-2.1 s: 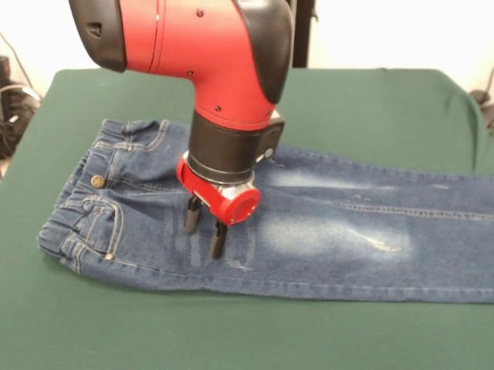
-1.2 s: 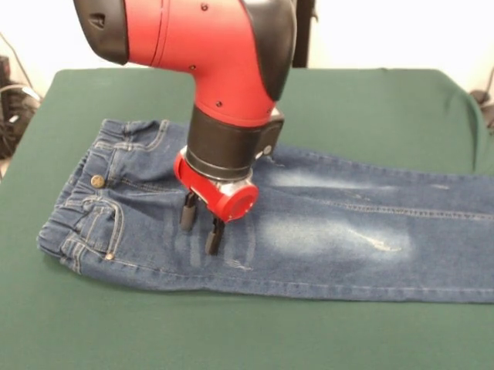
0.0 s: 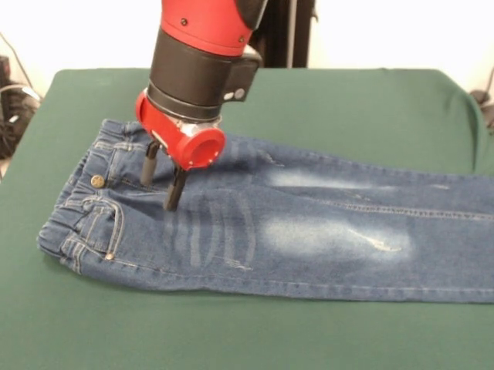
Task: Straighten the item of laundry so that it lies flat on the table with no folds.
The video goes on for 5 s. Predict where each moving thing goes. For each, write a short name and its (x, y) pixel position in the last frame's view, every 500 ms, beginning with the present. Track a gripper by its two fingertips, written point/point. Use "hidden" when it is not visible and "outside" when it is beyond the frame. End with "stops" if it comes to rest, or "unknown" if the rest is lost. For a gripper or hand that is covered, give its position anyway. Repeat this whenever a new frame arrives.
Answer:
blue jeans: (270, 220) (270, 220) (270, 220) (270, 221) (270, 221) (269, 220) (251, 217) (246, 217) stops
robot gripper: (145, 183)/(170, 208) (140, 161)/(160, 189) (127, 144)/(146, 170) (121, 147)/(138, 175) (119, 150)/(136, 177) (110, 142)/(127, 166) (35, 112)/(50, 134) (3, 98)/(10, 119) (0, 89)/(2, 110) (0, 88)/(5, 111) (14, 101)/(27, 125)

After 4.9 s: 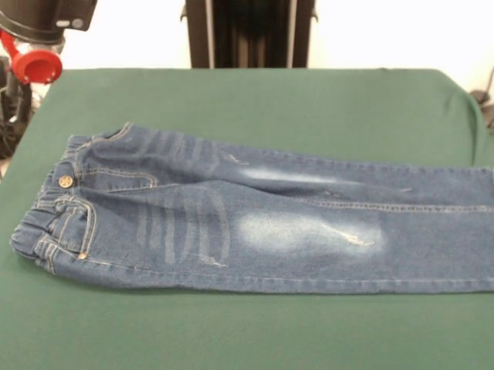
robot gripper: (9, 97)/(22, 122) (33, 113)/(47, 138) (51, 124)/(66, 147) (79, 133)/(97, 156) (111, 142)/(132, 166) (140, 163)/(163, 186) (166, 181)/(188, 204) (168, 186)/(190, 209) (161, 183)/(181, 206) (125, 157)/(143, 178) (113, 146)/(131, 169)

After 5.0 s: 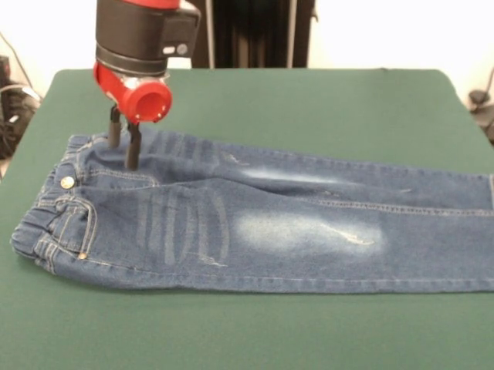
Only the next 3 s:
blue jeans: (246, 217) (246, 217) (246, 217) (246, 217) (245, 217) (245, 217) (214, 207)
robot gripper: (113, 146)/(131, 169) (135, 166)/(154, 188) (128, 164)/(145, 187) (105, 161)/(121, 182) (100, 170)/(114, 189) (99, 170)/(114, 189) (65, 155)/(77, 176)

